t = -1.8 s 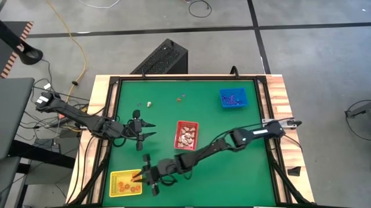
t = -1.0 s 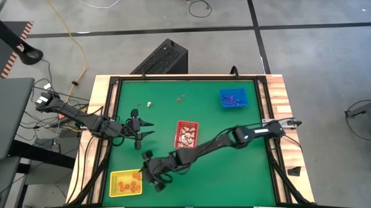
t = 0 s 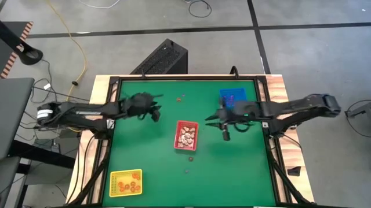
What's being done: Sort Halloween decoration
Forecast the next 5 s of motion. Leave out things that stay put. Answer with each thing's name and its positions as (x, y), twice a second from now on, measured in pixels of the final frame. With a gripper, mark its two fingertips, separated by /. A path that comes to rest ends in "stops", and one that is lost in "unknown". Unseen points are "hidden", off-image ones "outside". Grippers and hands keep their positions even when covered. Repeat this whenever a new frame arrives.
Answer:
robot's left gripper: (158, 103)/(161, 107) (182, 99)/(184, 102) (179, 95)/(182, 98) (177, 99)/(180, 102) (177, 94)/(181, 97) (175, 97)/(180, 100) (176, 99)/(181, 103) (177, 99)/(180, 102) (178, 100)/(180, 102) (175, 112)/(176, 114) (145, 164)/(146, 167)
robot's right gripper: (205, 125)/(205, 121) (215, 120)/(215, 116) (217, 126)/(216, 122) stops

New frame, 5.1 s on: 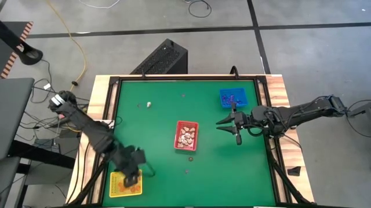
robot's left gripper: (140, 171)/(140, 174) (124, 181)/(125, 184) (120, 178)/(122, 181) (119, 177)/(121, 182) (153, 162)/(153, 170) (178, 102)/(180, 108) (184, 90)/(187, 94) (182, 91)/(184, 95) (183, 92)/(185, 95) (192, 88)/(192, 88) (222, 91)/(222, 91)
robot's right gripper: (216, 128)/(216, 124) (216, 126)/(216, 121) (216, 125)/(216, 121) (216, 125)/(216, 121) (216, 125)/(216, 121) (216, 124)/(215, 120) (217, 126)/(216, 122) (217, 123)/(217, 119) (217, 123)/(217, 119) (220, 124)/(220, 120) (224, 122)/(224, 118)

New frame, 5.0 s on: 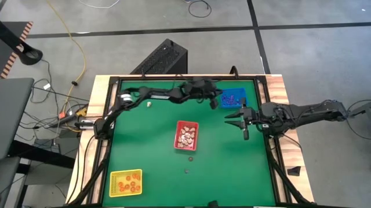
robot's left gripper: (222, 91)/(222, 91) (227, 91)/(228, 92) (211, 86)/(213, 90) (164, 86)/(166, 91) (139, 100)/(142, 104) (137, 100)/(141, 103) (138, 103)/(143, 105) (138, 104)/(141, 106) (137, 106)/(139, 107) (139, 105)/(139, 105) (183, 93)/(183, 93)
robot's right gripper: (224, 122)/(224, 118) (225, 125)/(224, 121) (225, 125)/(224, 121) (225, 127)/(224, 123) (225, 135)/(225, 131) (222, 131)/(222, 127) stops

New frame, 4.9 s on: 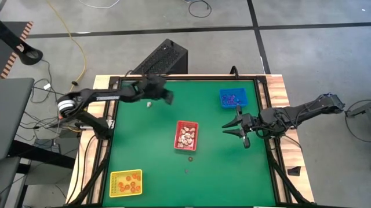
robot's left gripper: (170, 93)/(170, 93) (223, 94)/(223, 94) (229, 94)/(230, 95) (220, 89)/(222, 93) (181, 112)/(181, 117) (160, 111)/(162, 115) (148, 98)/(152, 101) (147, 102)/(151, 104) (148, 103)/(152, 105) (149, 105)/(151, 107) (165, 104)/(167, 106)

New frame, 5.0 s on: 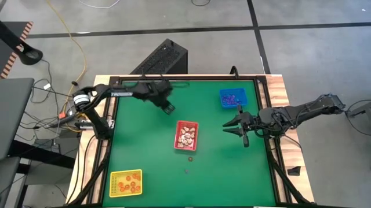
small purple decoration: (187, 171) (187, 171) (187, 171) (187, 171) hidden hidden hidden hidden hidden (230, 99) (230, 99)
robot's left gripper: (165, 104)/(167, 106) (191, 124)/(192, 127) (189, 129)/(190, 135) (192, 166)/(190, 171) (191, 171)/(188, 177) (188, 170)/(186, 176) (188, 170)/(188, 171) (194, 166)/(194, 166) (212, 118)/(212, 118) (228, 96)/(228, 96) (230, 95)/(231, 98)

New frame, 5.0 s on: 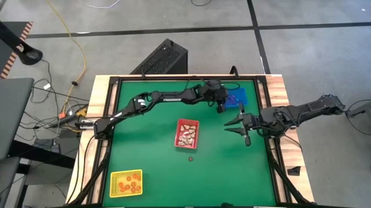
robot's left gripper: (230, 95)/(231, 98) (211, 95)/(211, 101) (194, 126)/(193, 131) (192, 172)/(190, 177) (194, 160)/(192, 165) (194, 157)/(192, 162) (193, 158)/(191, 162) (193, 160)/(191, 164) (190, 160)/(189, 163) (154, 174)/(153, 178) (129, 183)/(130, 187)
robot's right gripper: (224, 130)/(224, 125) (225, 132)/(224, 128) (224, 135)/(223, 130) (221, 135)/(220, 131) (220, 134)/(219, 130) (220, 135)/(219, 130) (220, 135)/(219, 130) (220, 135)/(219, 130) (220, 135)/(219, 130) (219, 136)/(218, 132) (217, 135)/(216, 131)

